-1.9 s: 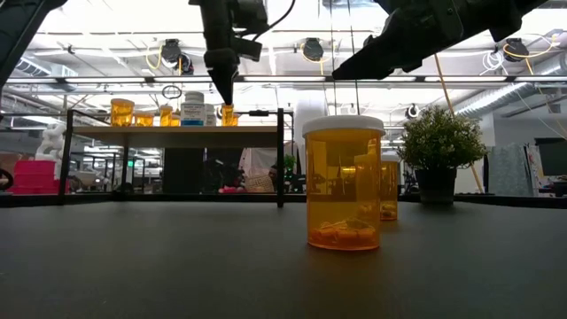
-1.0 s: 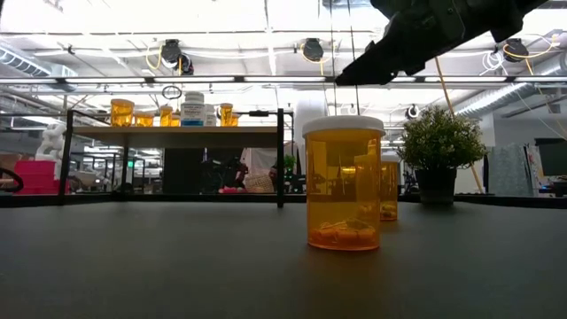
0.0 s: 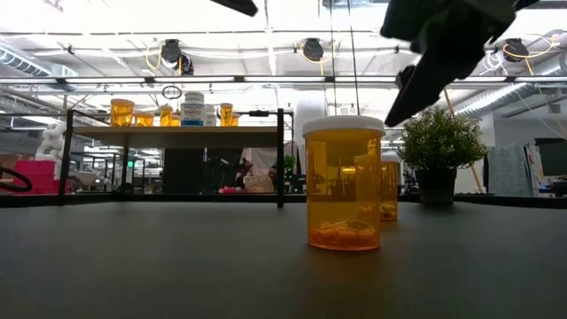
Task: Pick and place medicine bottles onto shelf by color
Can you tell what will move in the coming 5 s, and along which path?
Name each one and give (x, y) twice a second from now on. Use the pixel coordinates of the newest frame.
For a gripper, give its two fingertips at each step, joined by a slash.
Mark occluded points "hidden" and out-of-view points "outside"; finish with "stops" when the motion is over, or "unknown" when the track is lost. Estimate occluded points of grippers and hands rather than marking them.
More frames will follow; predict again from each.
amber pill bottle with white cap: (377, 188) (377, 188) (367, 187) (359, 187) (353, 188) (353, 188) (353, 188) (353, 188) (353, 188) (353, 188) (341, 151)
left gripper: (253, 16)/(257, 11) (268, 52)/(273, 47) (307, 71)/(312, 53) (327, 97)/(340, 85) (341, 125)/(361, 116) (337, 156)/(351, 147) (333, 188)/(341, 178) (312, 198)/(318, 188) (280, 193)/(286, 185) (254, 189)/(261, 181) (253, 186)/(262, 176)
right gripper: (390, 127)/(384, 122) (403, 197)/(397, 191) (390, 199)/(384, 192) (383, 199)/(378, 192) (375, 192)/(371, 186) (365, 162)/(361, 156) (355, 131)/(350, 127) (352, 130)/(344, 127) (355, 149)/(340, 147) (357, 165)/(337, 163) (341, 128)/(335, 125)

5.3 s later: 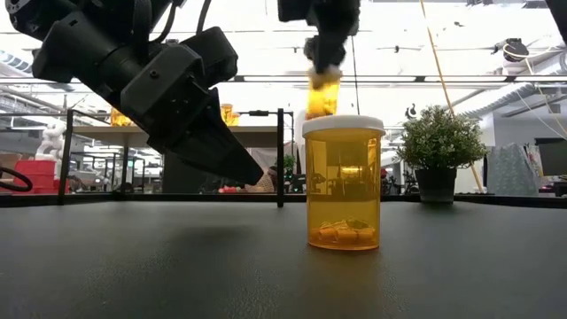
amber pill bottle with white cap: (323, 95) (298, 62) (274, 67) (267, 95) (267, 113) (270, 118) (270, 118) (270, 118) (267, 119) (259, 122) (251, 124)
left gripper: (254, 184)/(263, 174) (253, 184)/(262, 173) (261, 175)/(270, 163) stops
right gripper: (320, 74)/(331, 68) (295, 45)/(311, 47) (274, 52)/(288, 57) (265, 82)/(280, 86) (265, 101)/(279, 104) (267, 107)/(281, 109) (267, 107)/(281, 109) (266, 107)/(281, 109) (265, 107)/(281, 109) (264, 117)/(277, 117) (263, 123)/(272, 122)

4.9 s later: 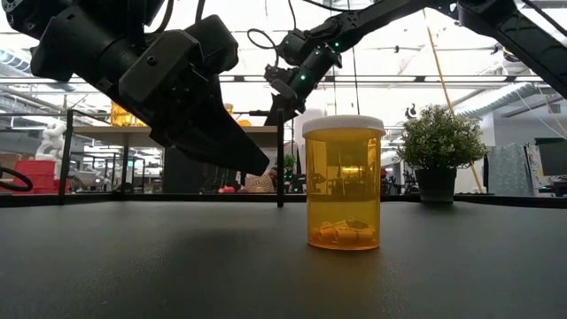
left gripper: (260, 175)/(269, 161) (259, 175)/(268, 161) (262, 170)/(270, 155) (263, 168)/(272, 153) (266, 165)/(274, 149) (265, 166)/(274, 150) (264, 167)/(273, 151) (264, 167)/(272, 151) (268, 164)/(275, 148) stops
right gripper: (263, 127)/(273, 125) (261, 108)/(270, 110) (241, 111)/(255, 116) (237, 119)/(254, 124) (237, 121)/(255, 126) (238, 120)/(255, 125) (240, 119)/(254, 123) (242, 114)/(256, 118) (245, 115)/(259, 120) (247, 118)/(258, 123) (249, 119)/(259, 124)

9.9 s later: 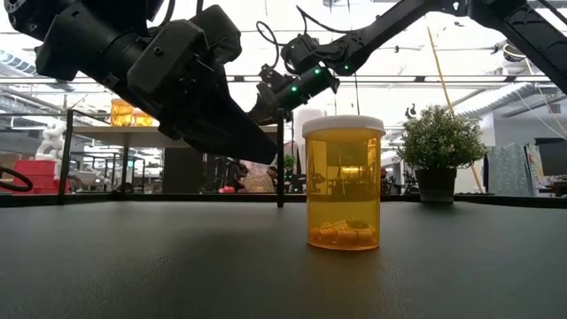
amber pill bottle with white cap: hidden (257, 94) (282, 72) (308, 15) hidden hidden (313, 2) (294, 70) (288, 103) (286, 109) (285, 112)
left gripper: (270, 164)/(277, 148) (270, 165)/(277, 148) (274, 100)/(284, 79) (277, 46)/(287, 15) (291, 7)/(297, 1) (299, 1)/(304, 0) (305, 2)/(309, 0) (295, 68)/(298, 63) (291, 103)/(294, 97) (289, 111)/(293, 103) (287, 114)/(292, 106)
right gripper: (245, 120)/(252, 124) (258, 92)/(266, 97) (287, 59)/(296, 70) (327, 10)/(324, 24) (331, 0)/(324, 3) (328, 0)/(322, 8) (326, 0)/(320, 18) (312, 35)/(310, 57) (293, 65)/(299, 82) (285, 75)/(293, 88) (280, 80)/(289, 90)

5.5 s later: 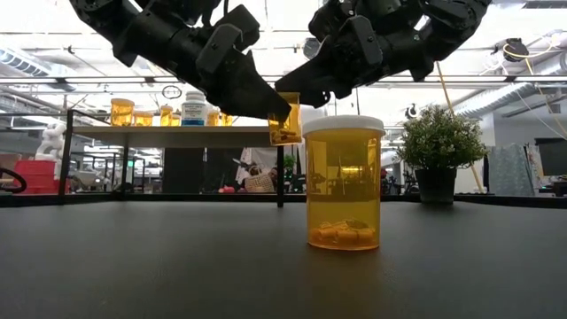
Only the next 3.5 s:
amber pill bottle with white cap: (284, 115) (286, 108) (285, 95) (269, 61) (276, 58) (277, 66) (269, 89) (261, 112)
left gripper: (285, 118)/(291, 108) (266, 101)/(271, 85) (245, 91)/(248, 69) (217, 105)/(217, 84) (214, 97)/(214, 80) (213, 97)/(215, 82) (215, 106)/(220, 94) (217, 115)/(226, 105)
right gripper: (275, 85)/(285, 92) (278, 76)/(287, 85) (277, 62)/(285, 73) (260, 31)/(268, 43) (269, 35)/(277, 45) (270, 48)/(278, 55) (261, 74)/(270, 79) (252, 100)/(261, 103)

